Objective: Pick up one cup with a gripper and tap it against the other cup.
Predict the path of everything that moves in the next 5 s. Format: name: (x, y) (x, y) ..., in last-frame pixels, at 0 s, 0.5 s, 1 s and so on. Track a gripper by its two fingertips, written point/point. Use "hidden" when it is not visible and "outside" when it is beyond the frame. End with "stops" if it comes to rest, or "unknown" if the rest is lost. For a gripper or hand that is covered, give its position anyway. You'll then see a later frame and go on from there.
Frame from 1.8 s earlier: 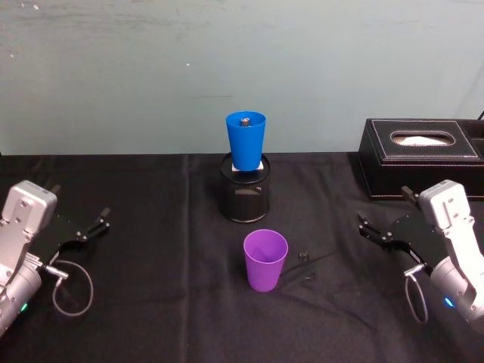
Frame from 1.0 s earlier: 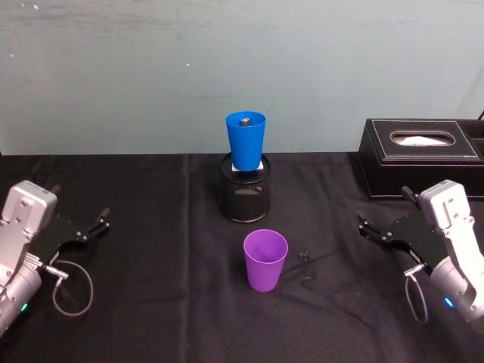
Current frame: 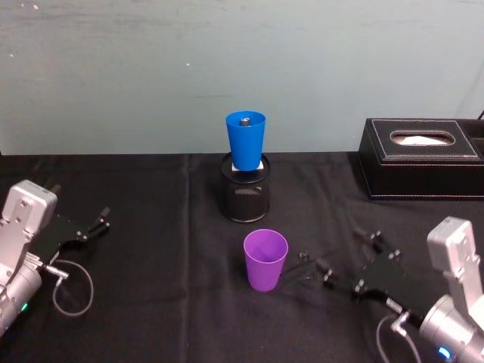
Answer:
purple plastic cup: (265, 259) (265, 259) (265, 259) (265, 259) (265, 258) (265, 258) (267, 237) (268, 217) (268, 210) stops
robot's right gripper: (316, 267)/(352, 236) (273, 284)/(306, 250) (250, 269)/(283, 236) (243, 262)/(276, 232) (243, 263)/(276, 234) (246, 259)/(271, 236) (249, 244)/(274, 220) (246, 212)/(271, 187) stops

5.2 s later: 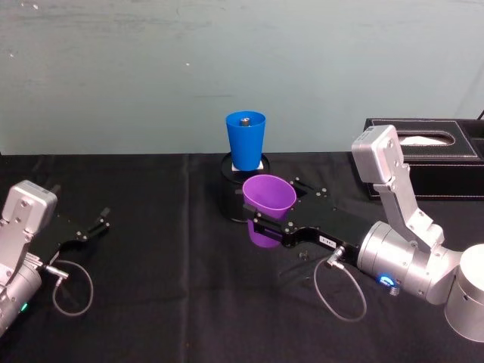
purple plastic cup: (268, 209) (268, 209) (268, 209) (268, 209) (268, 209) (268, 209) (269, 208) (271, 205) (262, 188) (253, 171) (252, 159)
robot's right gripper: (247, 210)/(273, 184) (247, 210)/(272, 184) (247, 210)/(272, 184) (247, 210)/(272, 184) (247, 210)/(272, 184) (247, 210)/(272, 184) (247, 210)/(272, 184) (251, 203)/(276, 180) (238, 183)/(263, 163) (234, 167)/(261, 149) (231, 154)/(258, 137)

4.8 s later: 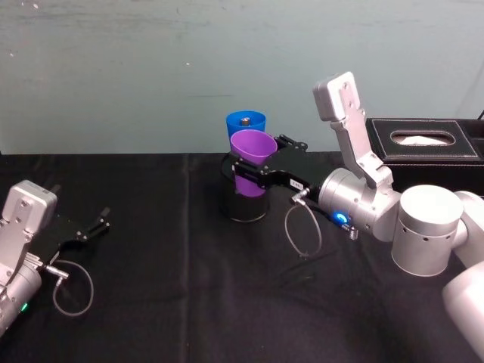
purple plastic cup: (253, 162) (251, 156) (252, 153) (255, 149) (256, 145) (256, 143) stops
robot's right gripper: (232, 156)/(259, 139) (231, 150)/(258, 133) (232, 146)/(261, 131) (236, 144)/(265, 130) (237, 138)/(266, 124) (237, 134)/(266, 121) stops

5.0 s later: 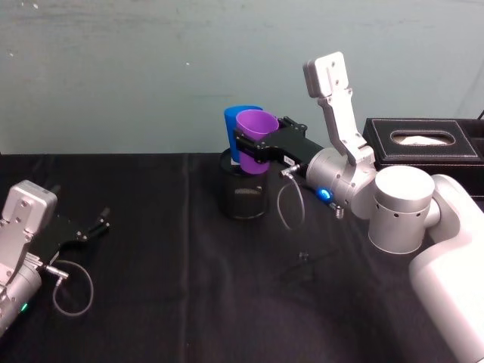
purple plastic cup: (256, 141) (256, 141) (256, 141) (256, 141) (256, 141) (256, 141) (256, 141) (256, 141) (256, 141) (259, 146) (268, 173)
robot's right gripper: (237, 133)/(265, 121) (237, 133)/(265, 121) (237, 133)/(265, 121) (237, 133)/(265, 121) (237, 133)/(265, 121) (237, 133)/(265, 121) (237, 133)/(265, 121) (237, 133)/(265, 121) (237, 133)/(265, 121) (237, 135)/(267, 122) (252, 166)/(281, 150)

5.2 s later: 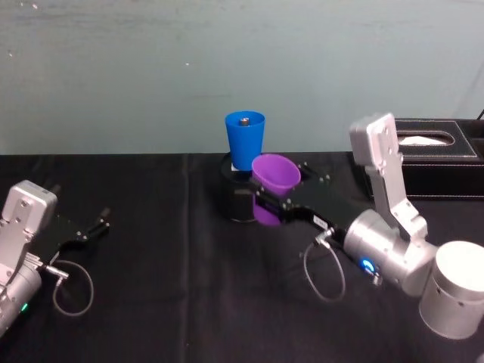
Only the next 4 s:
purple plastic cup: (273, 188) (272, 228) (272, 253) (273, 255) stops
robot's right gripper: (253, 186)/(282, 168) (250, 238)/(277, 216) (254, 251)/(281, 231) (254, 251)/(282, 232) (250, 256)/(287, 228) (253, 235)/(293, 208) (312, 190)/(359, 177) (338, 207)/(385, 199) (338, 206)/(386, 198)

